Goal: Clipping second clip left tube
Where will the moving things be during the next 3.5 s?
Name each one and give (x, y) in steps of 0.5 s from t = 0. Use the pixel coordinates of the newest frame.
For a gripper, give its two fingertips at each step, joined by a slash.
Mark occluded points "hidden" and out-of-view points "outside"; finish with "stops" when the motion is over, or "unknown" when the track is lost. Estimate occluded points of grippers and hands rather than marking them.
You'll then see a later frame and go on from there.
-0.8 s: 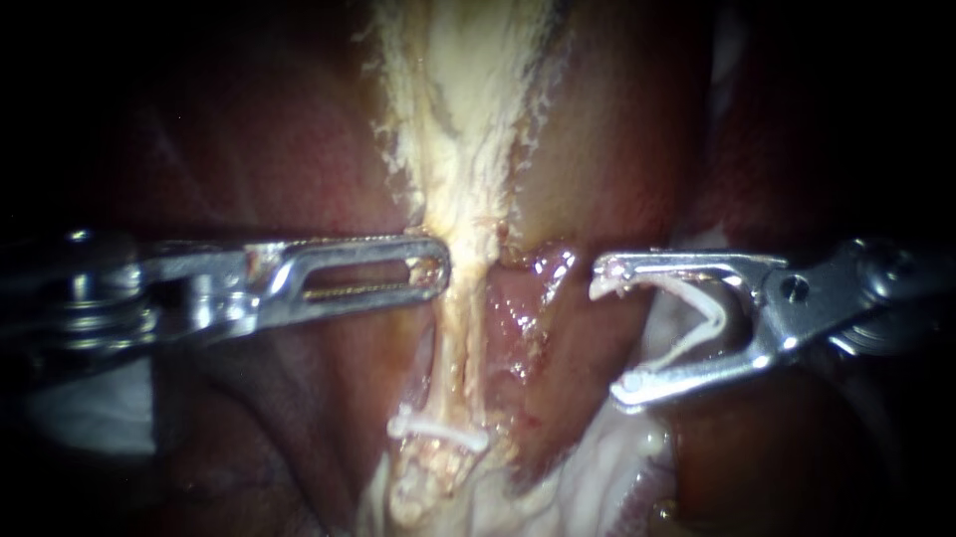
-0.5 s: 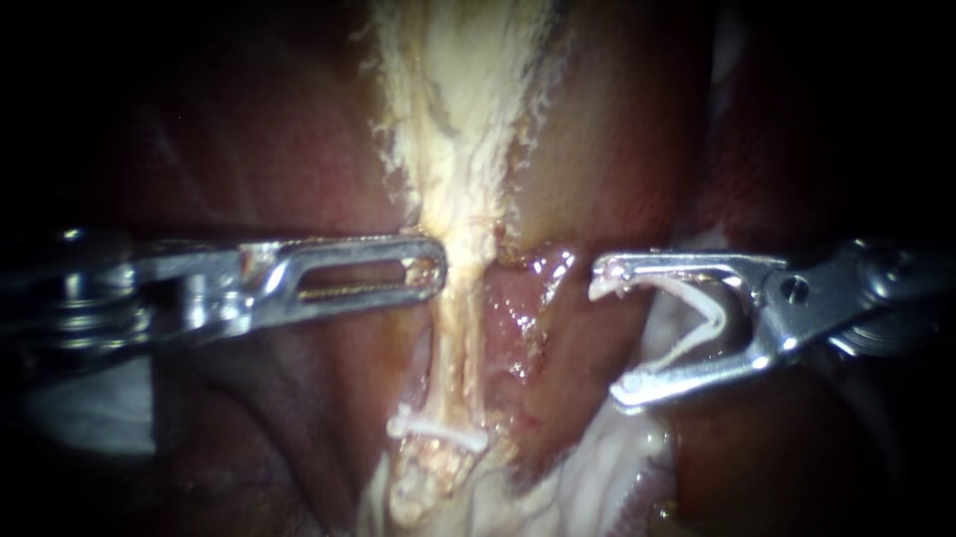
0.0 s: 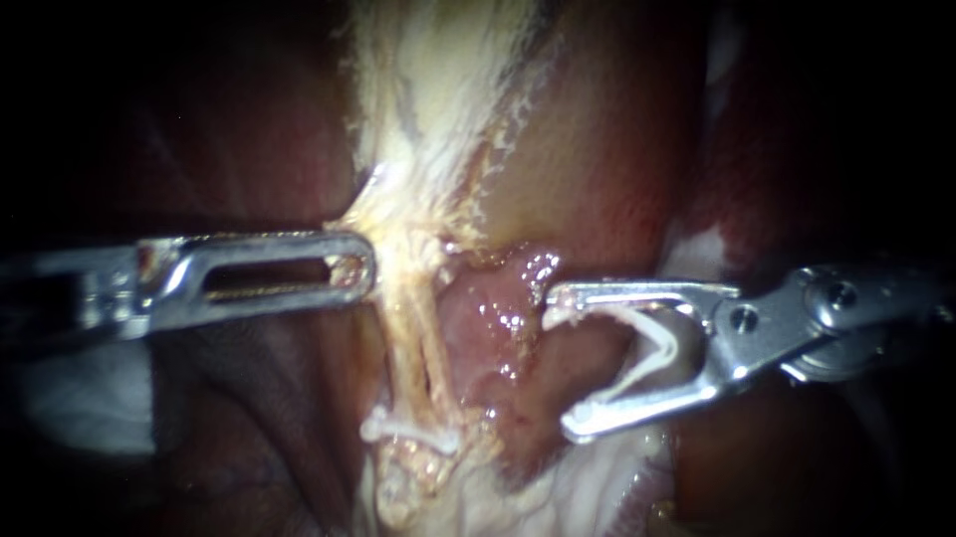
white surgical clip: (623, 358) (532, 386) (475, 399) (456, 401) (422, 415) (401, 426) (387, 427) (399, 416)
white surgical clip: (411, 433) (407, 434) (402, 435) (392, 436) stops
right gripper: (548, 300)/(566, 431) (468, 338)/(480, 454) (418, 356)/(427, 461) (404, 354)/(410, 461) (370, 372)/(377, 482) (344, 391)/(356, 497) (329, 403)/(338, 491) (342, 413)/(342, 433)

